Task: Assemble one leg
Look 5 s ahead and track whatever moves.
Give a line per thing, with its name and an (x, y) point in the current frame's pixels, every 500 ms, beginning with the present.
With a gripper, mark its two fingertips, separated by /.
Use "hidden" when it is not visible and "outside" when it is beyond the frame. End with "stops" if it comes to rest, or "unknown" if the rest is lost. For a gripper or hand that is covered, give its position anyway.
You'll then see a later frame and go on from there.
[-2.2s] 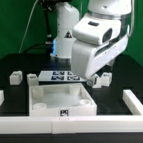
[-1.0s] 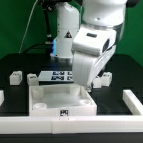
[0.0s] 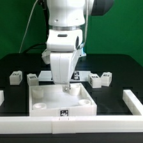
white square tabletop: (61, 101) (61, 101) (61, 101) (61, 101) (61, 101) (62, 101) (63, 101) (73, 102) (84, 103) (89, 104) (94, 104)
robot gripper: (66, 90)/(71, 76) (71, 90)/(70, 76) (67, 91)/(66, 77) (62, 94)/(60, 80) (62, 95)/(57, 81) (61, 93)/(58, 85) (60, 91)/(59, 88) (70, 92)/(69, 89) (82, 94)/(81, 90) (88, 96)/(85, 89) (93, 98)/(88, 87)

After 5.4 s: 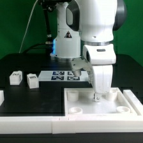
robot gripper: (97, 100)/(91, 86) (97, 98)/(91, 84) (93, 81)/(92, 68) (89, 80)/(98, 69) (89, 77)/(107, 71) (89, 74)/(114, 73) (92, 73)/(116, 74) (95, 73)/(119, 74) (93, 72)/(117, 73) (93, 70)/(117, 72) (94, 71)/(118, 73)

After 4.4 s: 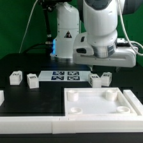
white table leg with tags: (106, 79) (106, 79) (106, 79) (106, 79) (106, 79) (107, 78) (107, 78) (109, 60) (111, 64) (111, 63) (111, 61)
white table leg with tags: (95, 80) (95, 80) (94, 81) (92, 81) (90, 81) stops
robot gripper: (92, 70)/(116, 72) (94, 71)/(118, 73) (95, 73)/(118, 74) (95, 75)/(118, 76) (95, 78)/(118, 78) (98, 77)/(115, 78) (102, 76)/(111, 77) (104, 59)/(114, 59) (106, 63)/(117, 63) (105, 61)/(117, 60) (104, 59)/(117, 58)

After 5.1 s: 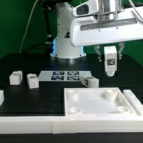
white table leg with tags: (111, 61) (111, 62) (113, 73) (115, 79) (120, 82) (121, 85) (120, 88) (121, 91) (123, 92) stops
robot gripper: (104, 59)/(117, 57) (104, 61)/(118, 59) (105, 71)/(120, 69) (107, 78)/(122, 76) (112, 81)/(127, 78) (112, 84)/(128, 81) (111, 86)/(127, 83) (113, 89)/(129, 87) (115, 90)/(131, 88) stops

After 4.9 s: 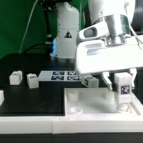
white square tabletop: (98, 104) (96, 104) (95, 104) (95, 104) (95, 104) (95, 104) (95, 104) (97, 104) (99, 103) (101, 103) (101, 104)
white table leg with tags: (123, 91) (121, 95) (119, 95) (118, 95) (118, 95) (118, 95) (118, 95) (120, 94) (124, 94) (126, 95) (128, 95)
robot gripper: (115, 89)/(131, 87) (113, 94)/(128, 91) (110, 95)/(128, 92) (104, 94)/(131, 90) (103, 90)/(131, 86) (104, 88)/(131, 83) (107, 88)/(134, 82) (113, 87)/(130, 83) (116, 86)/(131, 84) (119, 85)/(130, 89) (118, 83)/(135, 90)

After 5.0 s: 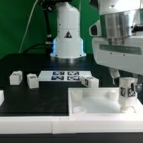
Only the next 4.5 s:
robot gripper: (118, 83)/(135, 90) (114, 84)/(142, 88) (117, 86)/(140, 86) (120, 88)/(137, 85) (122, 87)/(137, 86) (120, 87)/(134, 91) (121, 86)/(135, 92) (118, 88)/(142, 89) (116, 91)/(142, 87) (121, 91)/(137, 87)

